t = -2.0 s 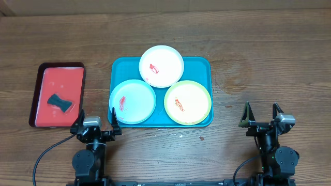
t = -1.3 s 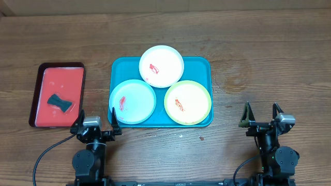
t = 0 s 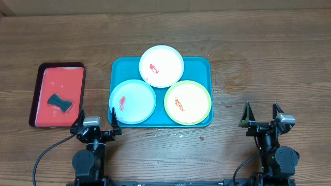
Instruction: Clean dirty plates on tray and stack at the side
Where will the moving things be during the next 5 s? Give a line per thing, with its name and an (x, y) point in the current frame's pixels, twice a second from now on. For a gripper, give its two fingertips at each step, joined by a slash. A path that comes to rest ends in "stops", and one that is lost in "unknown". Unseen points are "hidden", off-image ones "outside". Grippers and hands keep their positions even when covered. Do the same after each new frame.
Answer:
robot's left gripper: (83, 111)/(111, 108) (83, 111)/(111, 108) (83, 111)/(111, 107) (93, 102)/(119, 105) (72, 92)/(106, 95) (65, 68)/(95, 59) (44, 89)/(59, 66) (50, 104)/(62, 83) (50, 112)/(61, 95) (58, 102)/(60, 100) (62, 118)/(77, 100)

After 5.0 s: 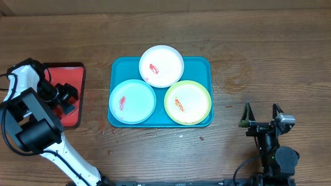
dark green and pink sponge: (63, 104) (62, 103) (63, 102) (63, 102) (63, 103) (63, 104) (59, 97) (54, 90) (50, 83) (43, 79) (37, 75)
robot's left gripper: (62, 118)/(77, 100) (72, 107)/(72, 107) (59, 105)/(74, 87) (60, 104)/(68, 95) (69, 110)/(71, 108) (60, 113)/(75, 96) (66, 103)/(67, 103) (50, 86)/(50, 86) (51, 83)/(51, 83) (31, 56)/(31, 56) (47, 81)/(47, 81)

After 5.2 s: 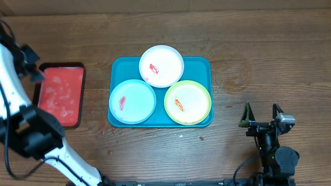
dark green and pink sponge: (35, 73) (36, 73) (37, 73) hidden hidden hidden hidden (40, 62) (88, 78) (125, 91) (136, 99)
robot's left gripper: (32, 68)/(32, 68) (46, 79)/(46, 79) (24, 55)/(24, 55) (40, 76)/(40, 76) (42, 78)/(42, 78) (41, 79)/(41, 79) (46, 70)/(46, 70) (32, 53)/(32, 53) (92, 75)/(92, 75) (133, 90)/(133, 90) (135, 99)/(138, 98)

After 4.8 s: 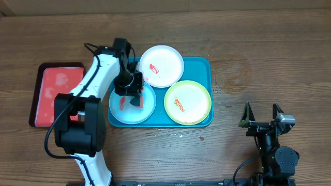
robot's left gripper: (139, 94)/(139, 94) (134, 99)/(139, 98) (98, 69)/(110, 64) (84, 75)/(105, 65) (82, 74)/(106, 62) (82, 74)/(106, 62) (82, 74)/(106, 62) (82, 73)/(106, 61) (83, 73)/(107, 61) (83, 73)/(107, 61) (88, 72)/(112, 61)
robot's right gripper: (247, 103)/(274, 104) (247, 103)/(274, 104) (247, 103)/(274, 104) (256, 100)/(283, 104) (283, 134)/(317, 117) (266, 70)/(302, 63) (201, 57)/(208, 42) (180, 64)/(205, 67) (156, 73)/(169, 73) (148, 89)/(159, 89) (151, 96)/(160, 95)

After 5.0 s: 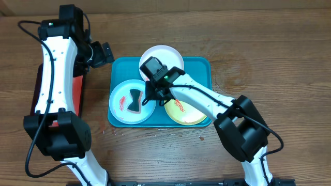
dark green and pink sponge: (135, 101) (135, 101) (135, 101) (136, 101) (136, 101) (135, 101) (130, 100) (120, 96) (131, 95) (118, 102) (125, 84)
robot's left gripper: (88, 72)/(112, 61) (98, 71)/(121, 62) (113, 88)/(129, 83) (128, 97)/(136, 94) (132, 97)/(139, 95) (135, 102)/(138, 101) (128, 102)/(128, 102) (118, 92)/(118, 92) (134, 99)/(134, 99) (115, 104)/(115, 104) (125, 84)/(126, 84)
robot's right gripper: (151, 96)/(160, 95) (156, 104)/(162, 103) (157, 103)/(160, 103) stops

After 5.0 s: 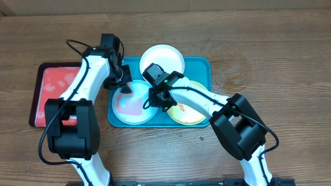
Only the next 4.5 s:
dark green and pink sponge: (125, 84) (130, 98) (113, 93) (83, 81) (53, 88) stops
light blue plate: (136, 102) (136, 103) (137, 103) (133, 89) (133, 74) (135, 68) (132, 76) (145, 65) (200, 49) (229, 54)
robot's left gripper: (125, 84)/(126, 84) (127, 99)/(128, 99) (109, 90)/(109, 90) (74, 76)/(74, 76) (49, 87)/(49, 87) stops
robot's right gripper: (159, 103)/(161, 103) (160, 103)/(160, 103) (161, 103)/(161, 103) (156, 80)/(156, 80) (145, 64)/(145, 64) (146, 55)/(146, 55) (141, 64)/(141, 64) (162, 59)/(162, 59) (229, 53)/(229, 53) (251, 65)/(251, 65)

